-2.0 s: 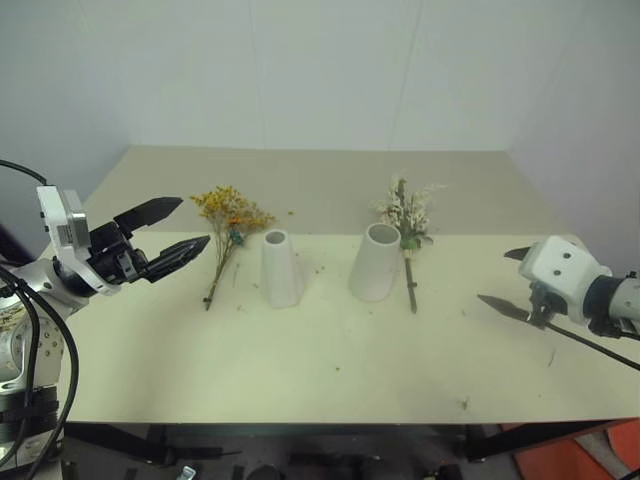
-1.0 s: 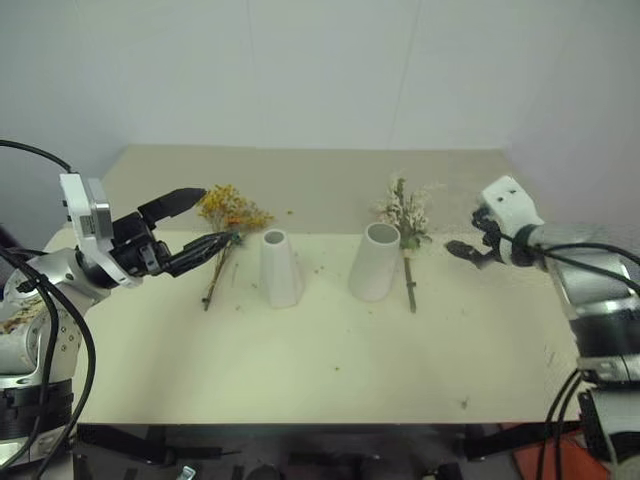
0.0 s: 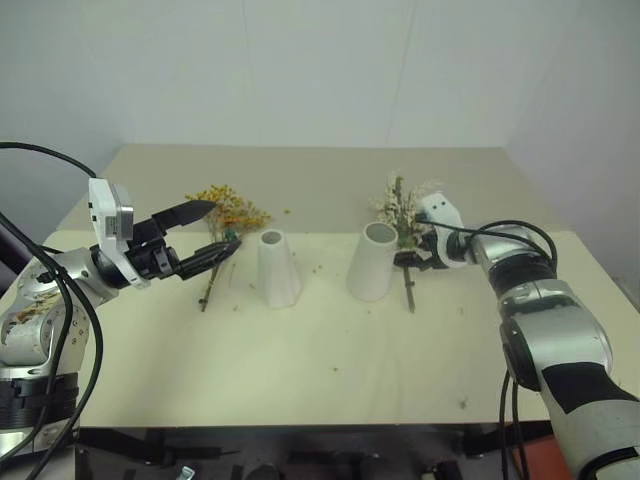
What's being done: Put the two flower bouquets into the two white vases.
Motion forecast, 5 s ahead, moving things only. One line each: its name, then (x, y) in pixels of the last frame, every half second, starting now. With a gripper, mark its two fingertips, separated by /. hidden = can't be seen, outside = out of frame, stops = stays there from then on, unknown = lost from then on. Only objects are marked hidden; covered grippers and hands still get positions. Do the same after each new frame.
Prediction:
white and pink flower bouquet: (406, 226) (398, 222) (411, 197) (484, 54) (458, 55) (430, 66) (413, 94) (419, 110) (415, 121) stops
left gripper: (217, 204)/(242, 241) (208, 207)/(234, 242) (201, 210)/(228, 245) (206, 202)/(231, 241) (206, 207)/(232, 243) (204, 198)/(228, 238) (204, 198)/(228, 238) (205, 199)/(229, 239) (208, 200)/(231, 240) (208, 202)/(231, 241) (208, 206)/(234, 243)
right gripper: (393, 261)/(417, 241) (397, 269)/(407, 259) (428, 240)/(435, 232) (453, 108)/(462, 108) (414, 119)/(422, 120) (388, 154)/(396, 155) (377, 187)/(385, 185) (369, 202)/(400, 195) (371, 222)/(407, 208) (381, 210)/(413, 198) (369, 202)/(395, 195)

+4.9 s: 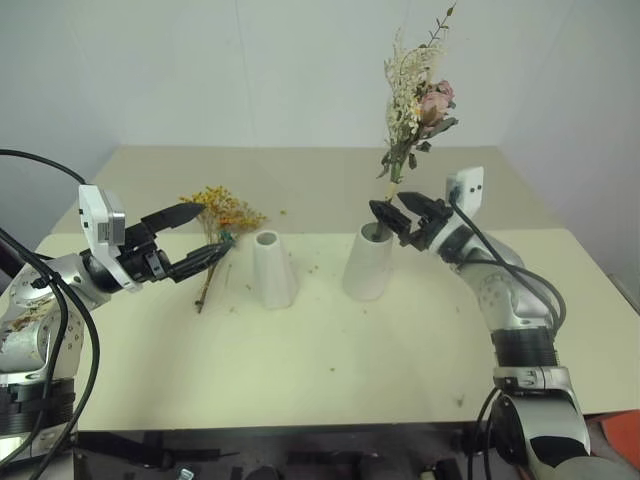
white and pink flower bouquet: (413, 121) (405, 121) (397, 122) (392, 123) (386, 155) (389, 163) stops
yellow flower bouquet: (226, 230) (226, 230) (226, 230) (226, 230) (226, 230) (226, 230) (226, 230) (226, 230) (226, 230) (224, 209) (185, 121)
left gripper: (207, 206)/(233, 243) (213, 207)/(237, 245) (219, 209)/(242, 248) (224, 210)/(245, 250) (225, 210)/(246, 250) (217, 212)/(229, 237) (206, 214)/(208, 221) (220, 234)/(228, 243) (232, 251)/(245, 262) (229, 246)/(235, 254) (206, 175)/(219, 191)
right gripper: (369, 201)/(397, 194) (368, 205)/(389, 199) (366, 209)/(382, 205) (364, 211)/(380, 209) (372, 218)/(402, 206) (372, 241)/(400, 209) (370, 267)/(392, 215) (365, 258)/(391, 213) (365, 250)/(394, 207) (367, 239)/(397, 198) (368, 235)/(401, 195)

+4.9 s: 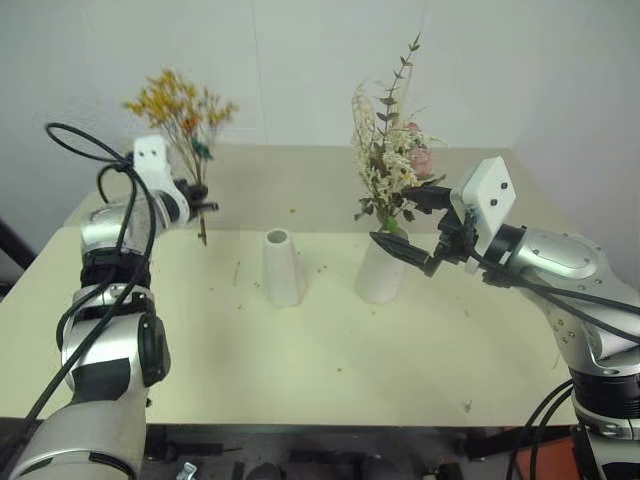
yellow flower bouquet: (187, 135) (178, 66) (195, 40) (236, 69) (253, 87) (262, 101) (266, 112) (255, 132) (244, 152) (237, 164) (242, 165)
left gripper: (205, 189)/(218, 207) (213, 120)/(221, 126) (235, 104)/(241, 104) (265, 150)/(272, 152) (273, 167)/(279, 169) (277, 183)/(284, 186) (278, 193)/(286, 197) (271, 197)/(279, 215) (263, 201)/(273, 232) (246, 214)/(257, 251) (198, 249)/(208, 290)
right gripper: (370, 233)/(402, 193) (362, 242)/(395, 204) (358, 249)/(392, 213) (359, 251)/(393, 215) (359, 253)/(393, 217) (359, 261)/(391, 224) (359, 265)/(390, 229) (359, 267)/(389, 231) (359, 269)/(388, 232) (368, 270)/(399, 233) (412, 275)/(442, 239)

